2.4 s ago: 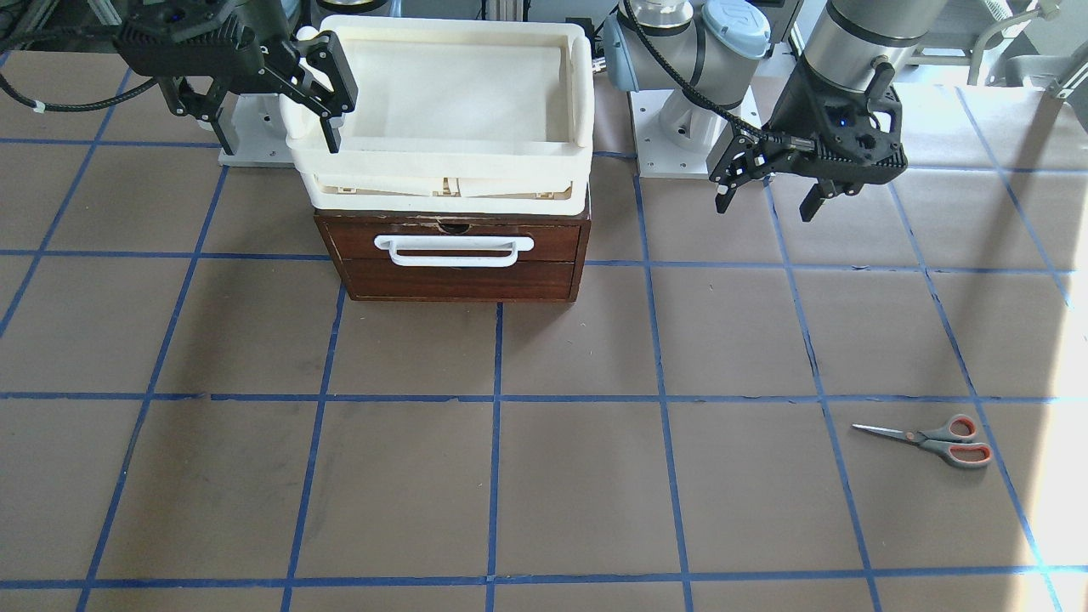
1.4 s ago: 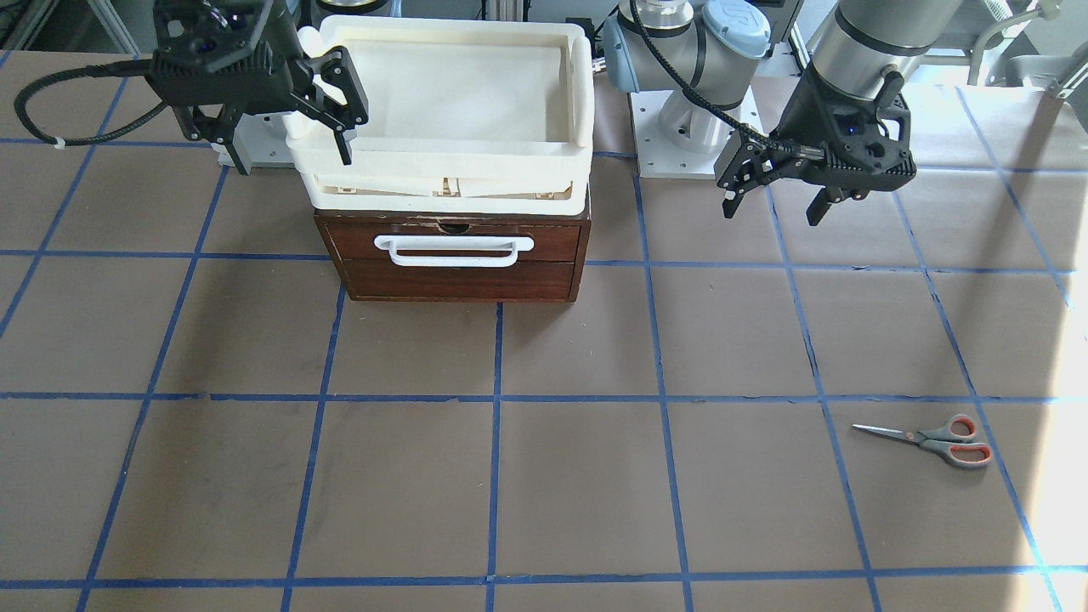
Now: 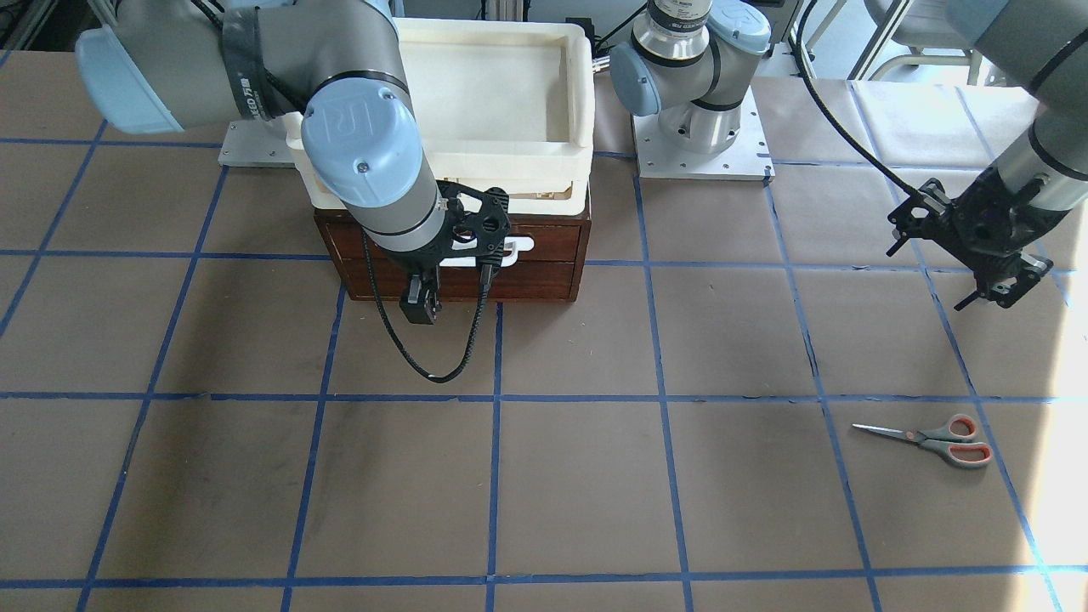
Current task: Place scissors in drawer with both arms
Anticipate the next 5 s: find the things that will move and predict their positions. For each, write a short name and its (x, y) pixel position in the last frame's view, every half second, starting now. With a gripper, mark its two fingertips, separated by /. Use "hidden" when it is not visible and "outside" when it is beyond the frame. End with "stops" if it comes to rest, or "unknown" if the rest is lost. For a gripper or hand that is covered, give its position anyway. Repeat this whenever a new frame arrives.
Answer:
scissors with orange-grey handles: (935, 440) (935, 440) (935, 440) (935, 440) (935, 440) (935, 440) (935, 440) (942, 438) (951, 435) (929, 422) (865, 395)
wooden drawer with white handle: (454, 236) (454, 236) (454, 236) (454, 236) (454, 237) (454, 238) (454, 240) (454, 256) (454, 273) (454, 287) (455, 293)
robot's left gripper: (953, 305)/(892, 256) (963, 360)/(922, 301) (962, 402)/(936, 342) (959, 439)/(937, 382) (941, 459)/(924, 402) (926, 461)/(911, 406) (926, 457)/(915, 416) (933, 450)/(927, 428) (958, 454)/(952, 430) (923, 435)/(920, 410) (861, 407)/(858, 380)
robot's right gripper: (444, 235)/(434, 302) (456, 252)/(460, 317) (456, 250)/(460, 315) (456, 250)/(459, 313) (453, 245)/(456, 308) (454, 255)/(457, 305) (456, 271)/(459, 308) (461, 310)/(463, 349) (461, 341)/(463, 382) (456, 362)/(458, 404) (460, 382)/(463, 426)

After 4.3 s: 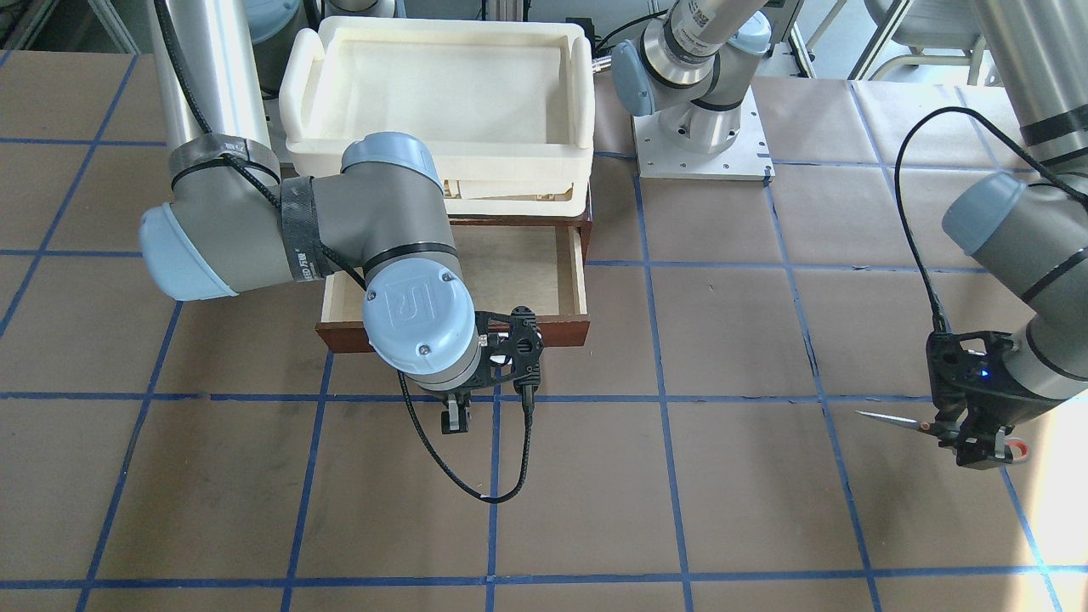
scissors with orange-grey handles: (955, 433) (891, 406) (827, 379) (754, 353) (672, 327) (589, 300) (532, 282) (512, 280) (504, 282) (500, 288) (499, 298)
robot's left gripper: (943, 448)/(939, 423) (889, 416)/(886, 389) (818, 393)/(816, 367) (758, 372)/(757, 345) (678, 347)/(676, 321) (576, 315)/(574, 290) (520, 295)/(521, 271) (505, 296)/(506, 272) (496, 296)/(498, 272) (490, 300)/(492, 275) (486, 311)/(488, 254)
robot's right gripper: (459, 355)/(461, 396) (458, 375)/(461, 419) (461, 383)/(463, 431) (455, 355)/(444, 428) (424, 291)/(371, 358) (401, 195)/(315, 232) (369, 170)/(273, 189) (363, 164)/(266, 175) stops

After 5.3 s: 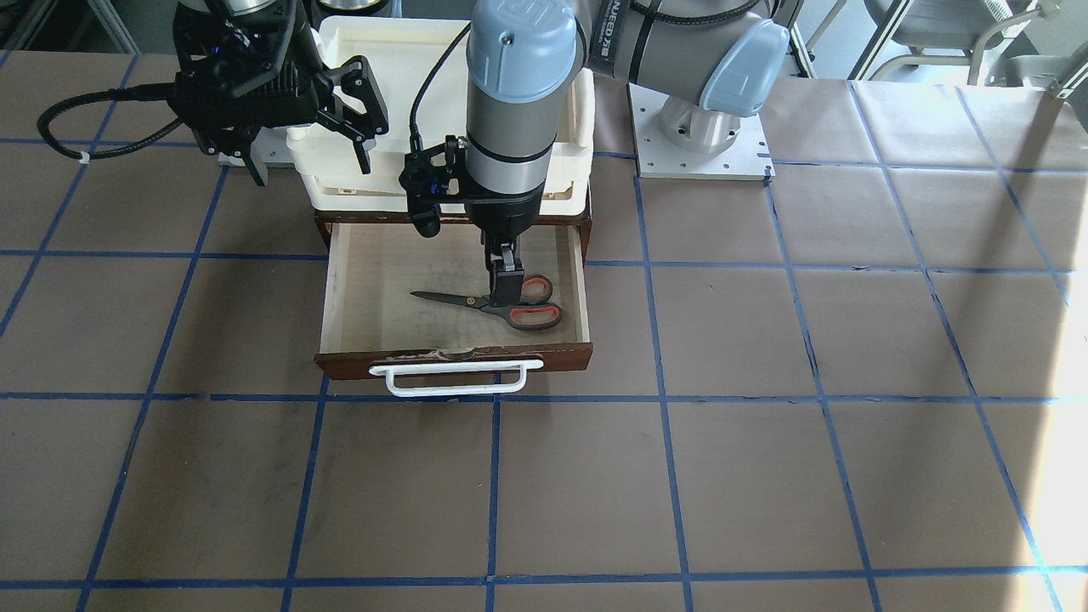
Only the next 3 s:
robot's left gripper: (498, 302)/(490, 244) (603, 280)/(549, 225) (728, 253)/(646, 226) (824, 238)/(742, 234) (857, 217)/(773, 219) (821, 209)/(737, 209) (806, 206)/(722, 204)

